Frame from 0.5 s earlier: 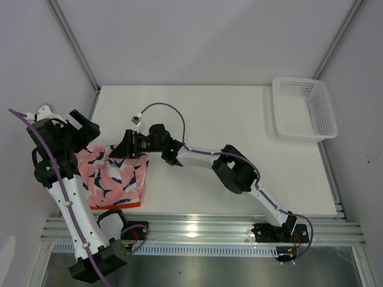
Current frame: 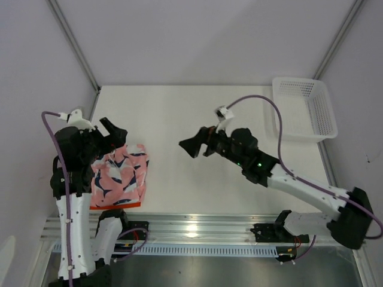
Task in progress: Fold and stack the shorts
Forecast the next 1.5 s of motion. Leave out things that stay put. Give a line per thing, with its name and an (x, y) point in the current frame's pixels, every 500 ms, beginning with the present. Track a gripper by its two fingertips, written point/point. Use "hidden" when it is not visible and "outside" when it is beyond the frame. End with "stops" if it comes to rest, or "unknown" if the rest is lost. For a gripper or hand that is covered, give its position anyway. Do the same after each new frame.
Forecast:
robot's left gripper: (106, 139)/(126, 131) (150, 152)/(170, 151) (156, 175)/(172, 176) (159, 170)/(174, 172)
robot's right gripper: (180, 142)/(195, 137) (234, 157)/(253, 155) (232, 182)/(250, 179) (228, 182)/(246, 178)

